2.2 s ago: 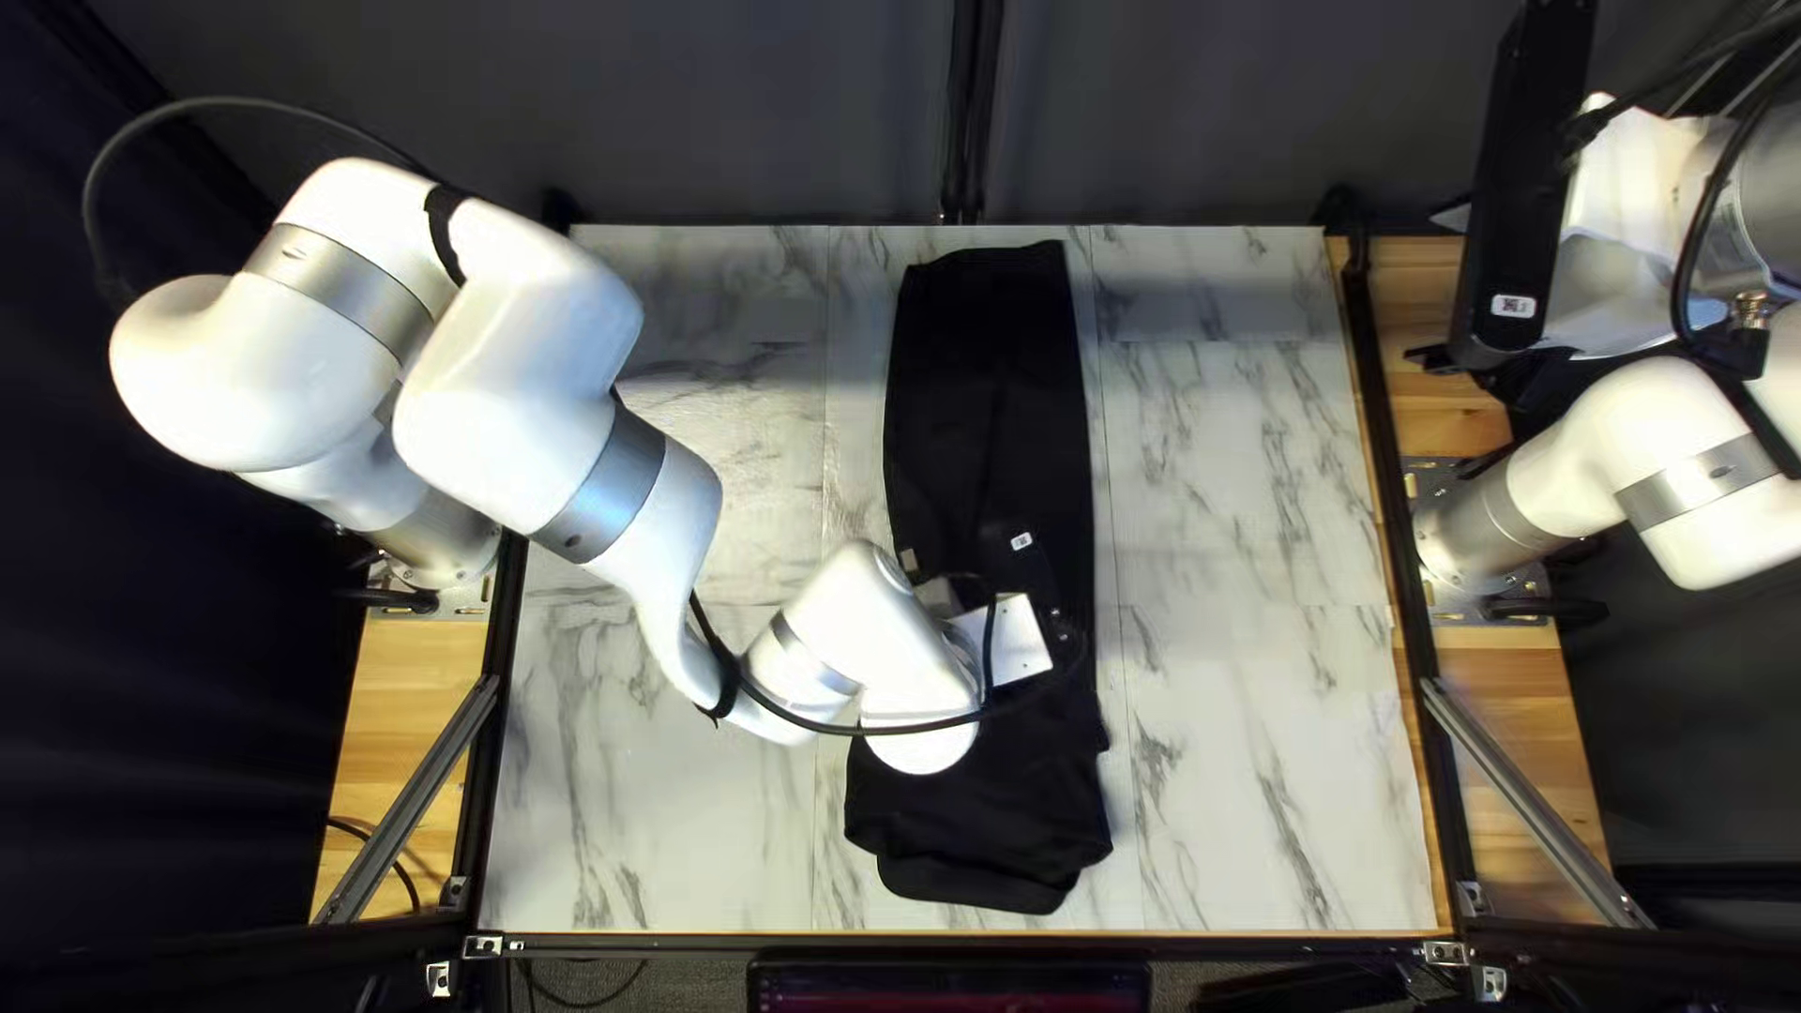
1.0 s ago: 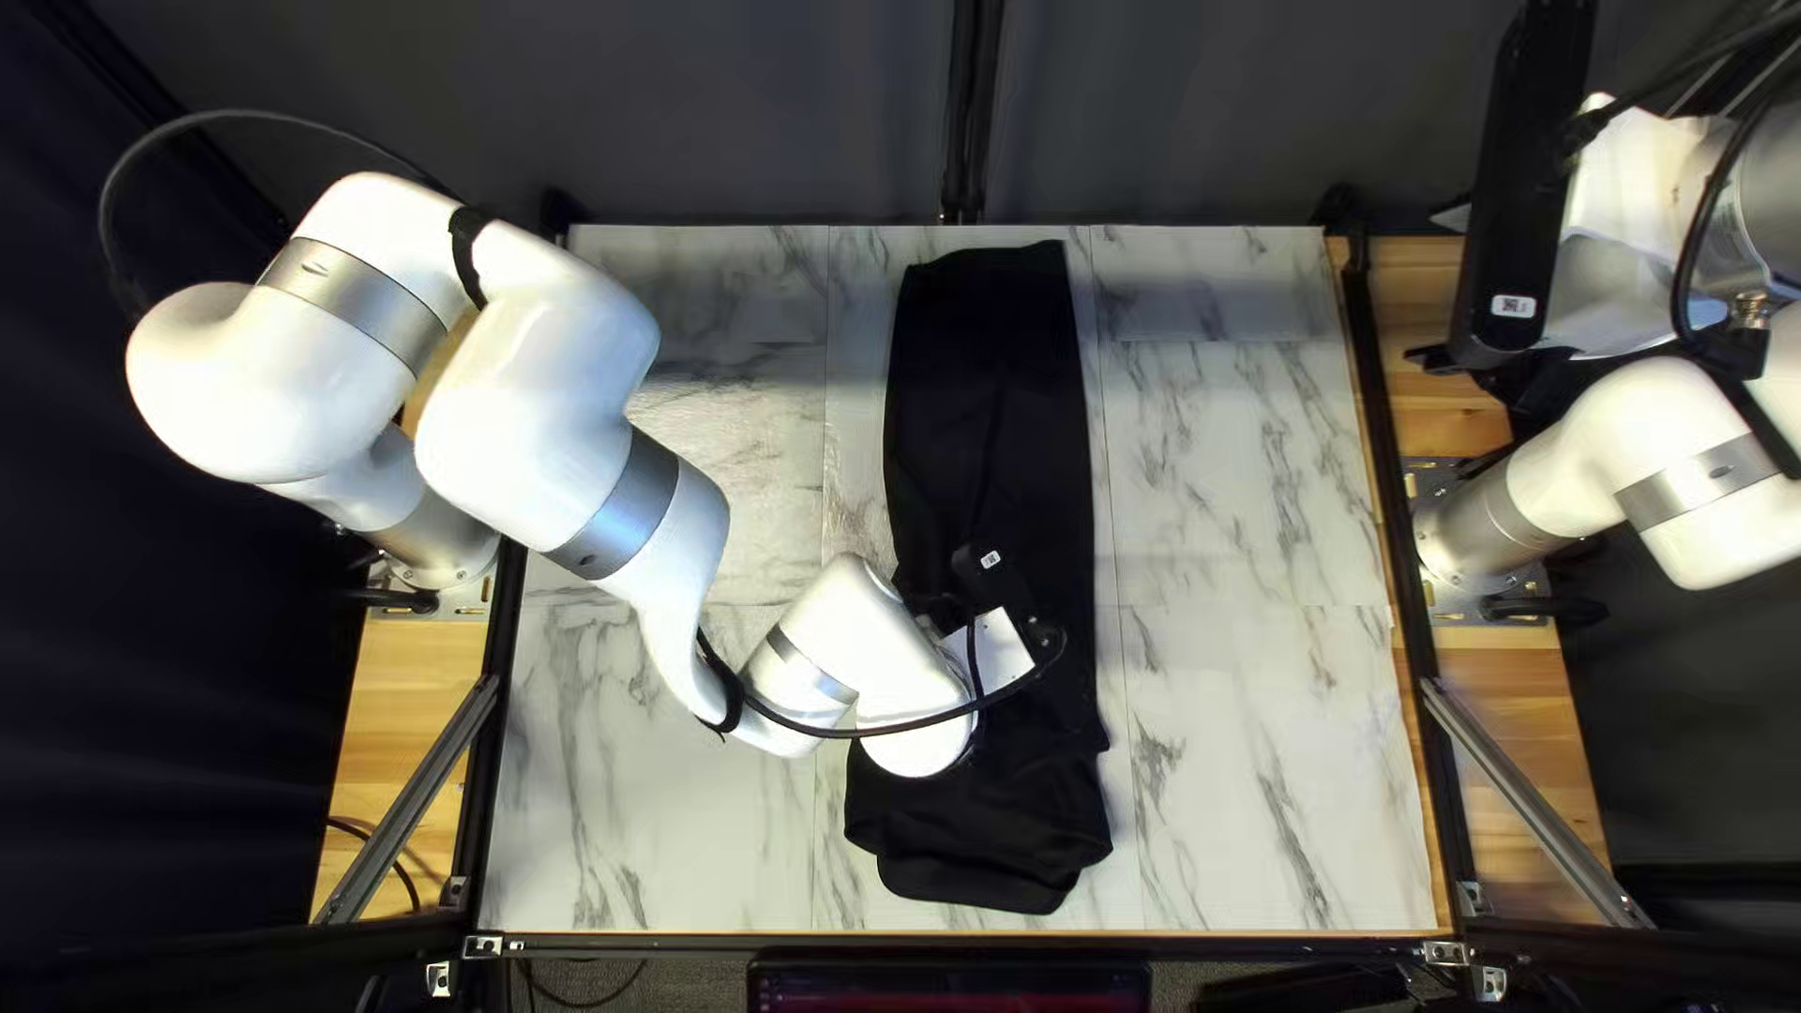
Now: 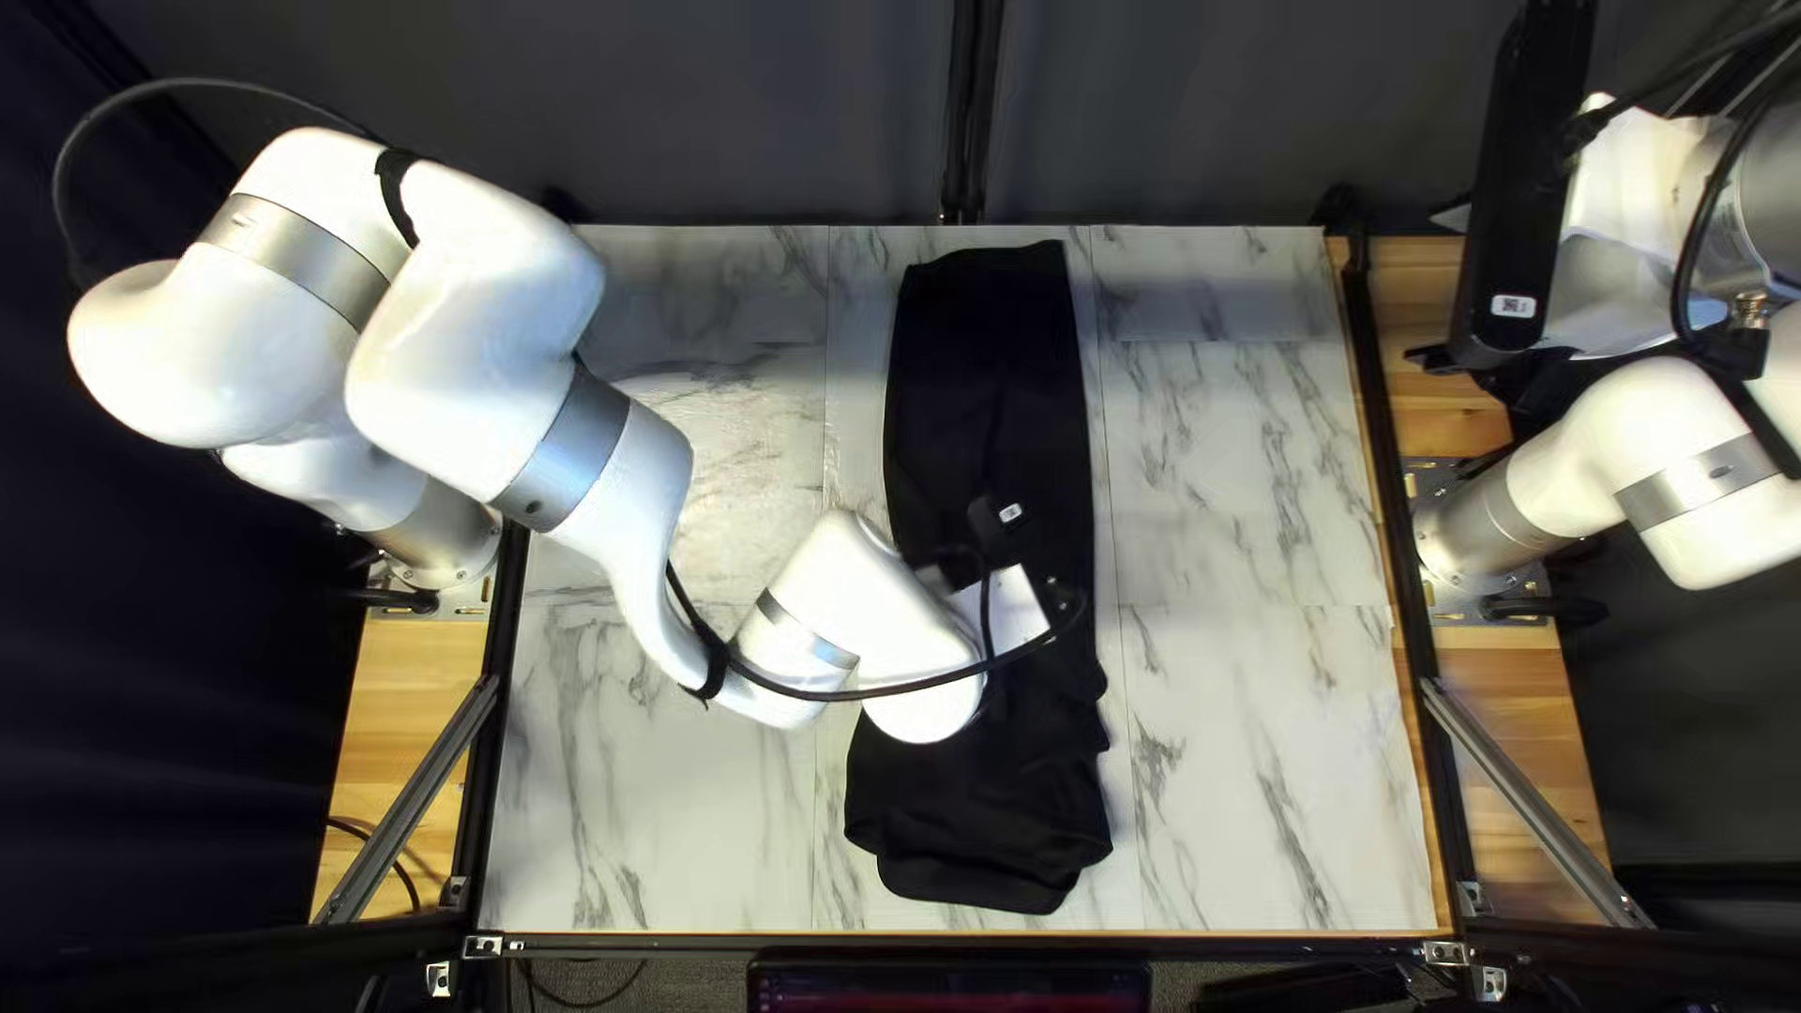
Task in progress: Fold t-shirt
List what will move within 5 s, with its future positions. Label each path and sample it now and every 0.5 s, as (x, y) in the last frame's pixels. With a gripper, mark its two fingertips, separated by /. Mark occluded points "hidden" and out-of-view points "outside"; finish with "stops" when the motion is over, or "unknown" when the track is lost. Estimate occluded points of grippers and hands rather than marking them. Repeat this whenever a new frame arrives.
left gripper: (895, 557)/(954, 689) (928, 529)/(945, 668) (928, 523)/(910, 664) (941, 557)/(916, 695) (949, 594)/(926, 732) (955, 611)/(939, 750) (917, 590)/(906, 742) (878, 543)/(873, 736) (892, 541)/(845, 730) (948, 580)/(868, 745) (994, 616)/(899, 748)

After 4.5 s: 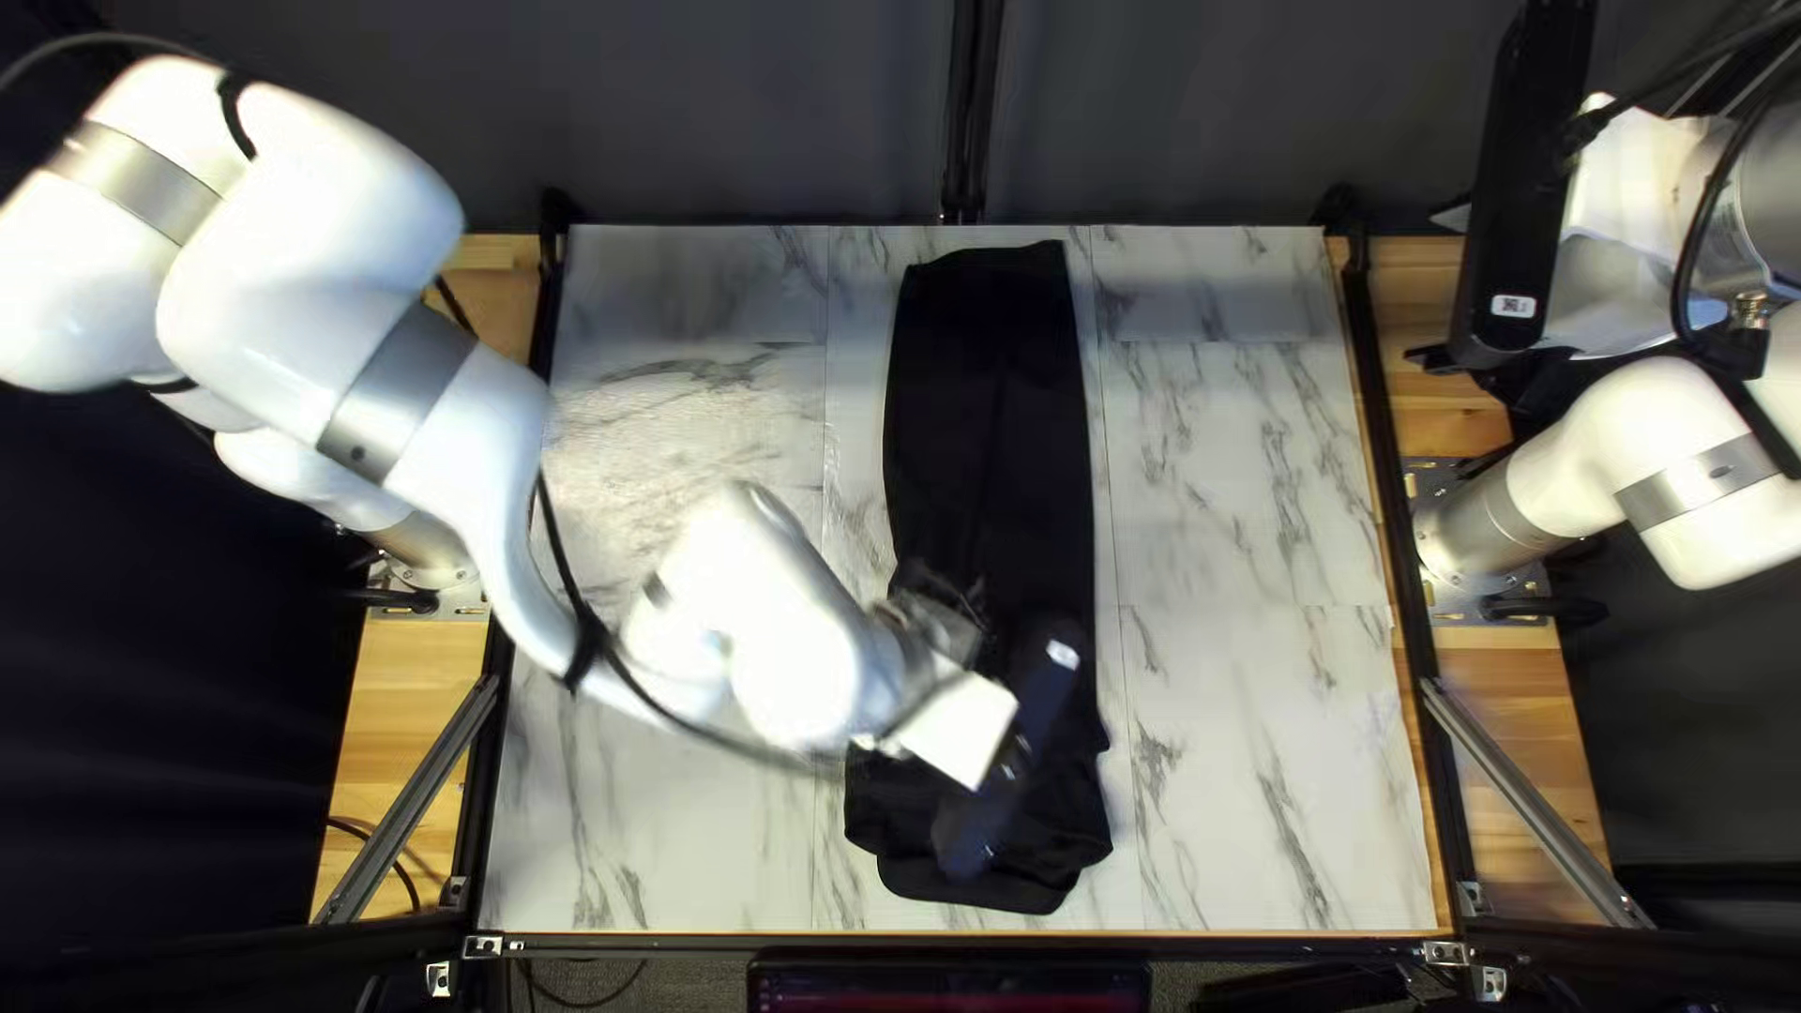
left gripper: (951, 582)/(870, 746) (996, 618)/(900, 748) (1007, 623)/(897, 718) (1016, 666)/(897, 740) (1010, 670)/(886, 735) (1021, 673)/(895, 726) (1020, 684)/(892, 734) (1020, 699)/(891, 746) (1029, 716)/(899, 757) stops

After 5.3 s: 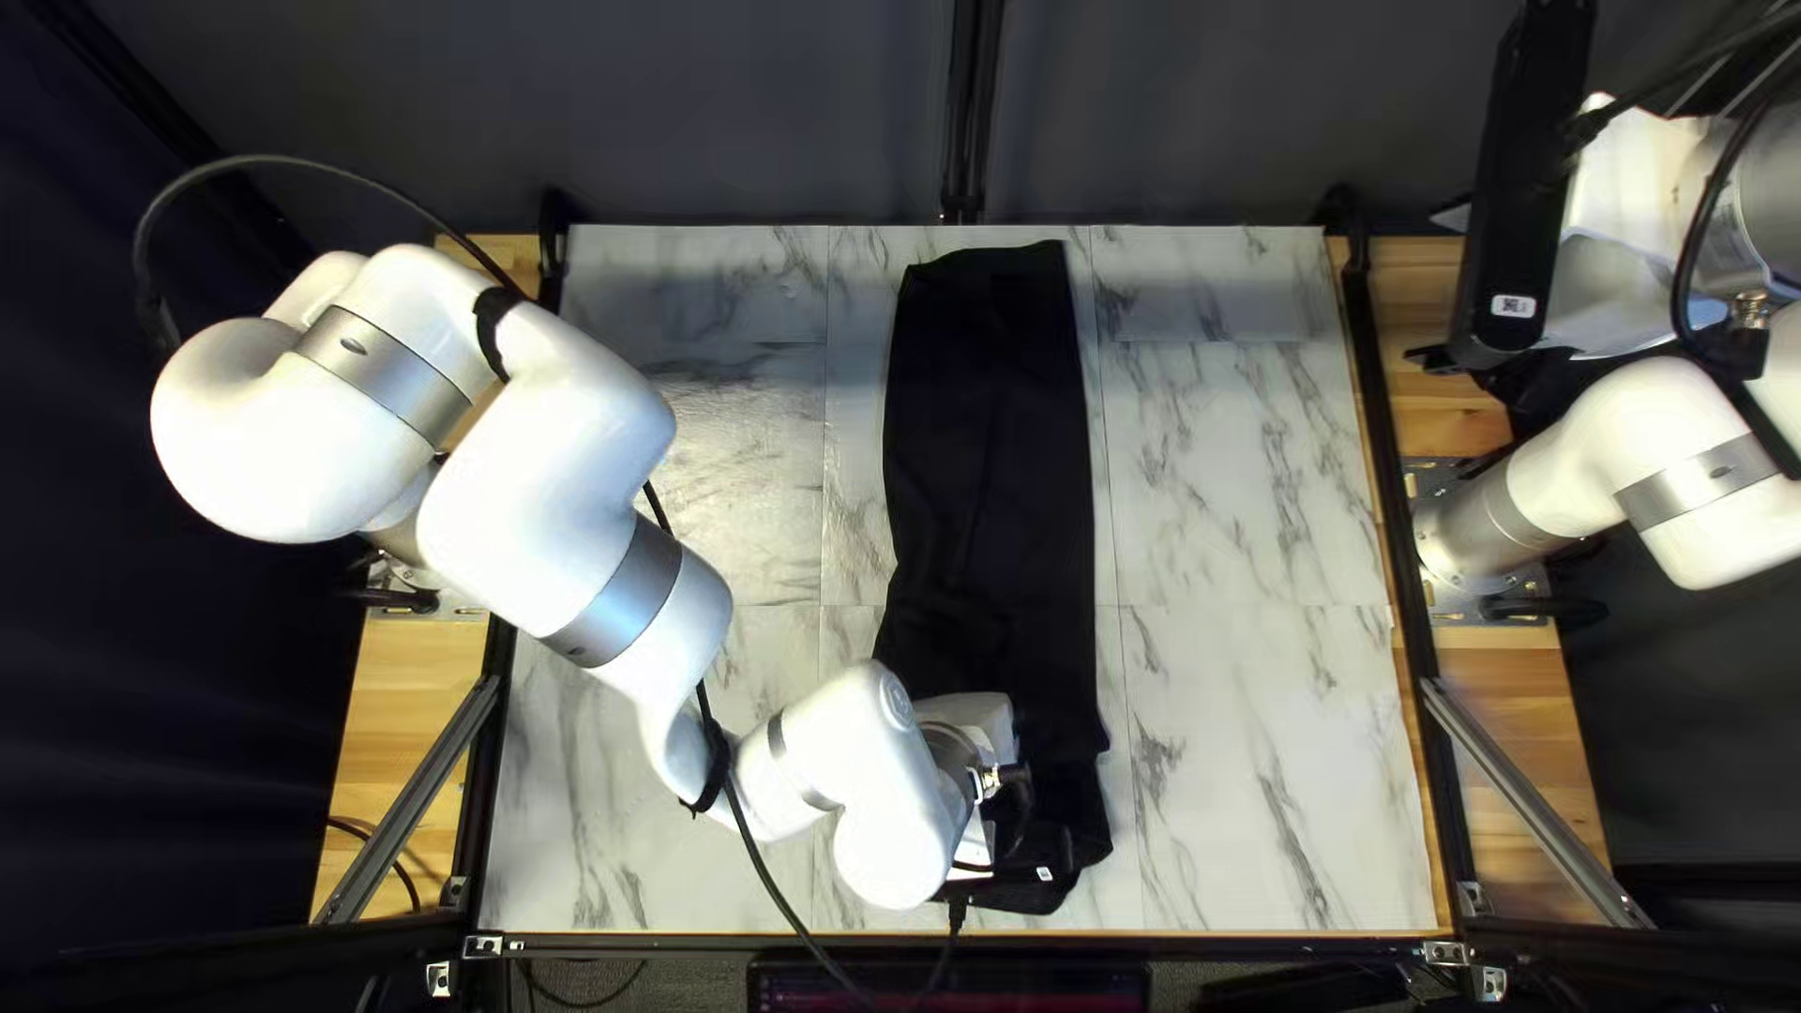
left gripper: (1038, 726)/(906, 760) (1036, 729)/(903, 762) (1024, 701)/(886, 737) (1015, 692)/(877, 736) (1009, 688)/(871, 739) (993, 696)/(871, 744) (975, 708)/(872, 748) (945, 733)/(886, 755) (927, 755)/(902, 765) (913, 742)/(898, 748) (907, 740)/(893, 746)

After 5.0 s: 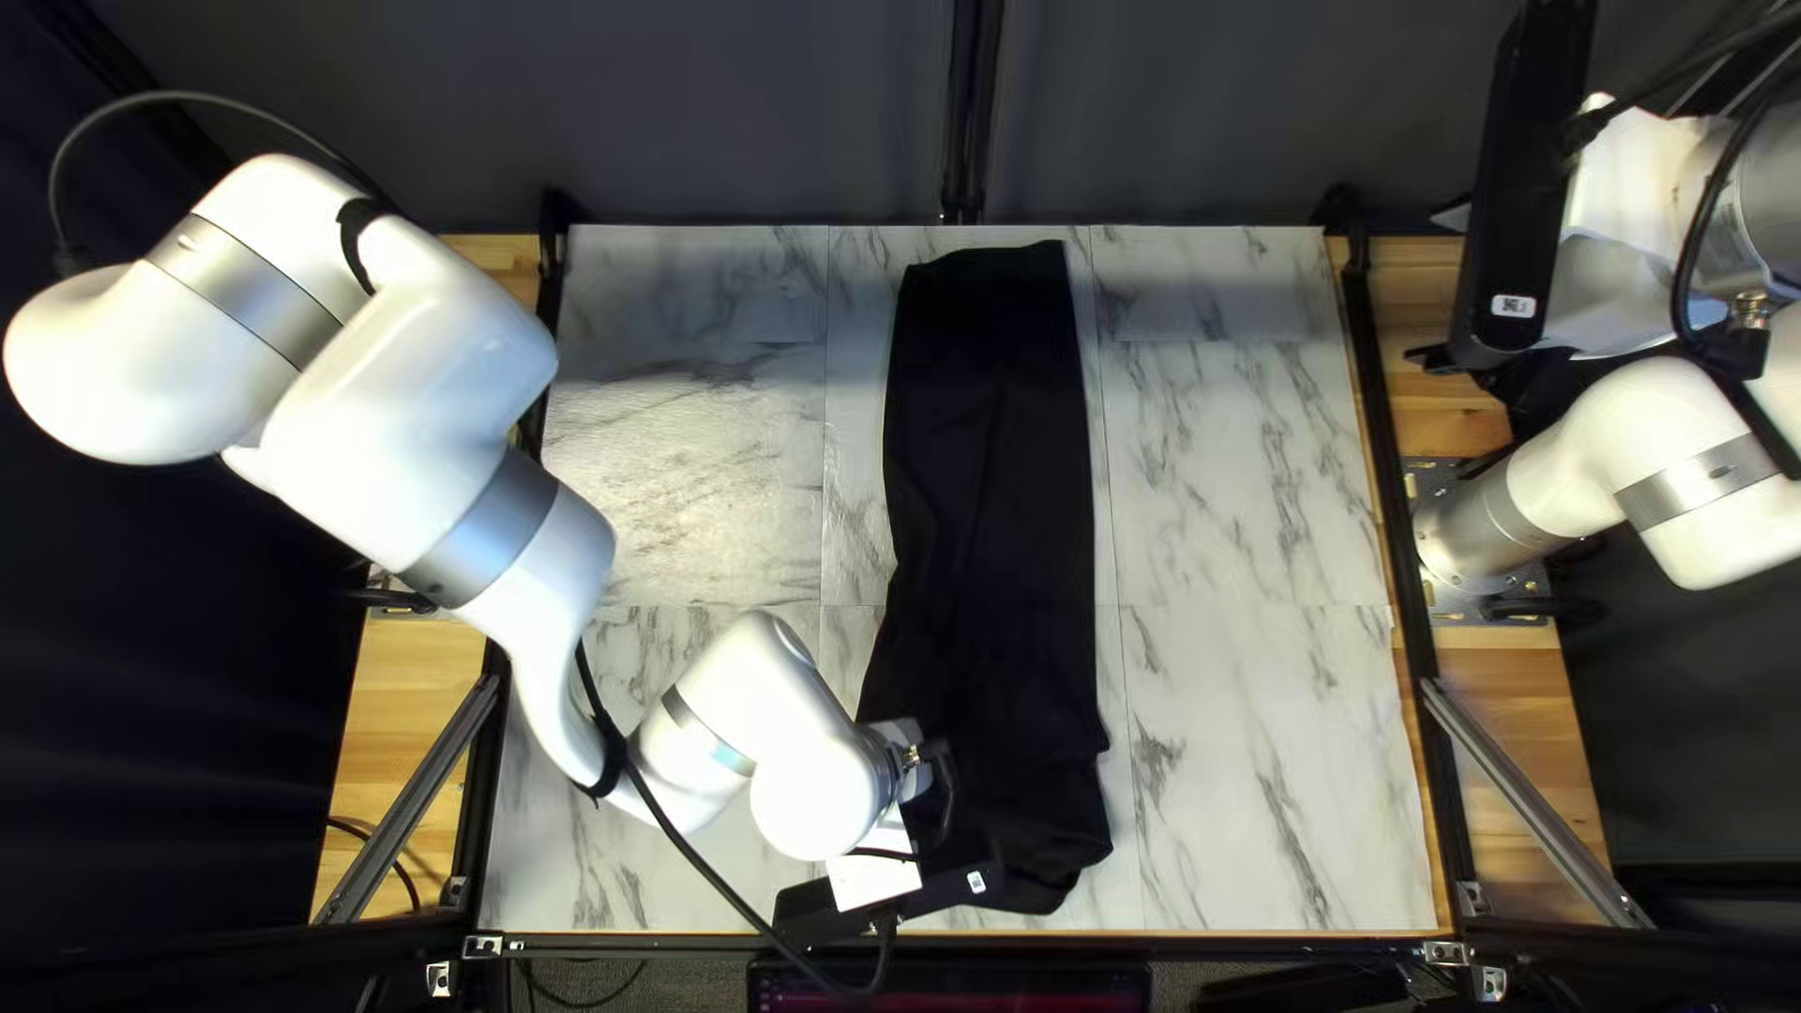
left gripper: (906, 740)/(892, 746) (915, 713)/(901, 719) (922, 696)/(909, 705) (922, 684)/(911, 692) (923, 685)/(912, 694) (923, 679)/(913, 689) (926, 657)/(918, 668) (918, 665)/(906, 685) (916, 649)/(898, 703) (922, 608)/(898, 706) (928, 567)/(898, 709)

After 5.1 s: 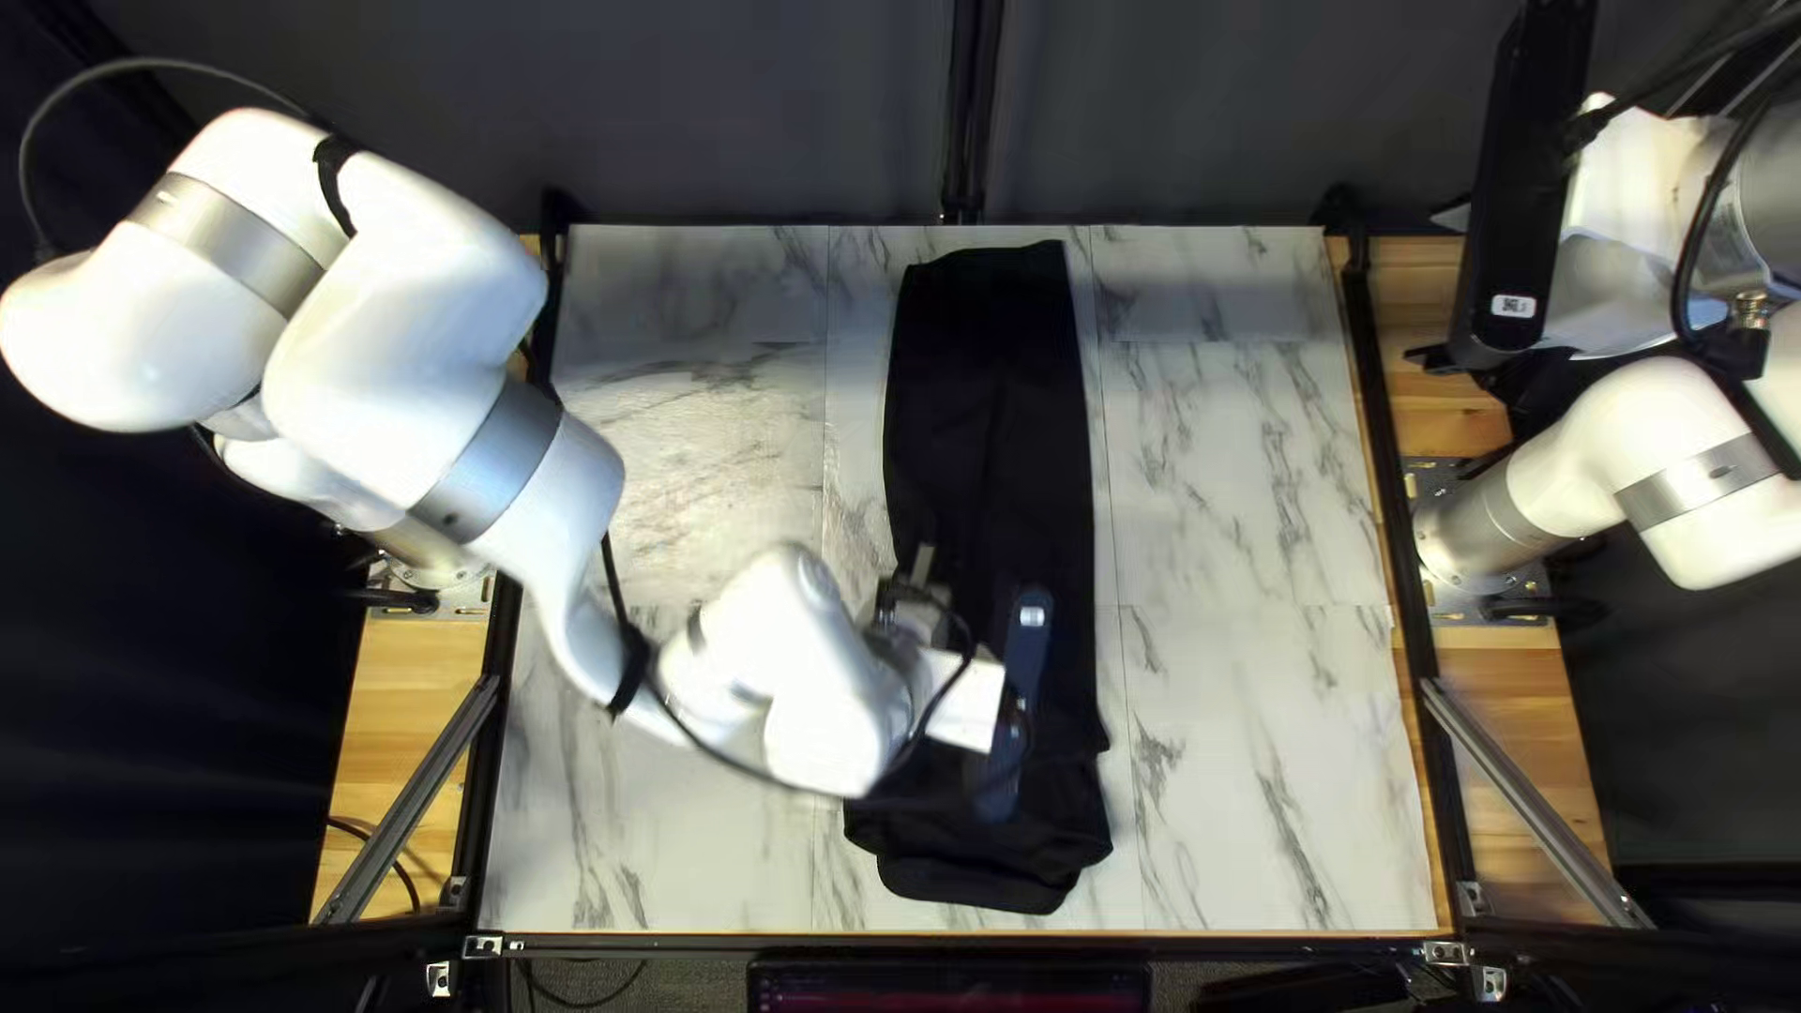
left gripper: (929, 560)/(898, 709) (914, 589)/(883, 729) (899, 618)/(868, 749) (930, 631)/(895, 758) (953, 633)/(910, 755) (981, 621)/(918, 730) (1011, 607)/(927, 702) (975, 613)/(885, 707) (932, 625)/(844, 720) (949, 617)/(865, 716) (983, 603)/(904, 708)

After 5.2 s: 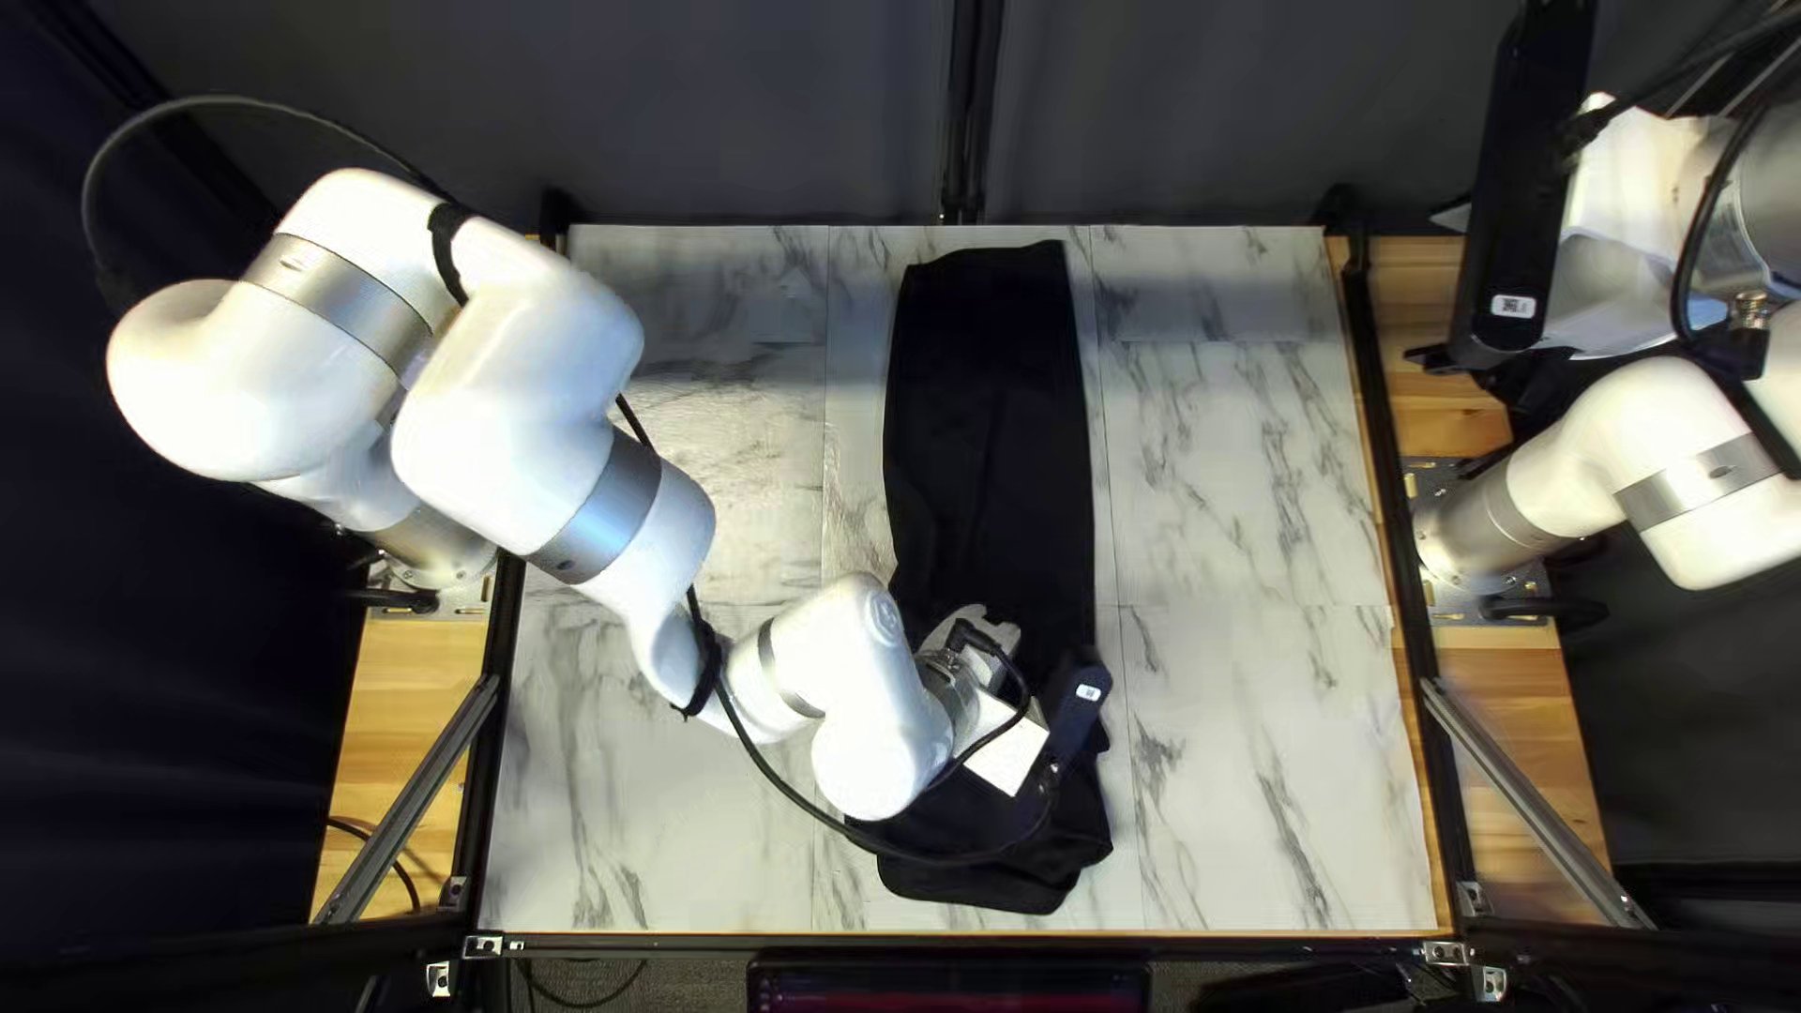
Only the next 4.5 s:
left gripper: (999, 597)/(923, 703) (981, 610)/(900, 711) (952, 616)/(875, 718) (978, 580)/(901, 681) (1036, 535)/(957, 633) (965, 637)/(884, 739) (993, 720)/(926, 830) (962, 718)/(900, 832) (930, 716)/(874, 835) (912, 709)/(861, 830)

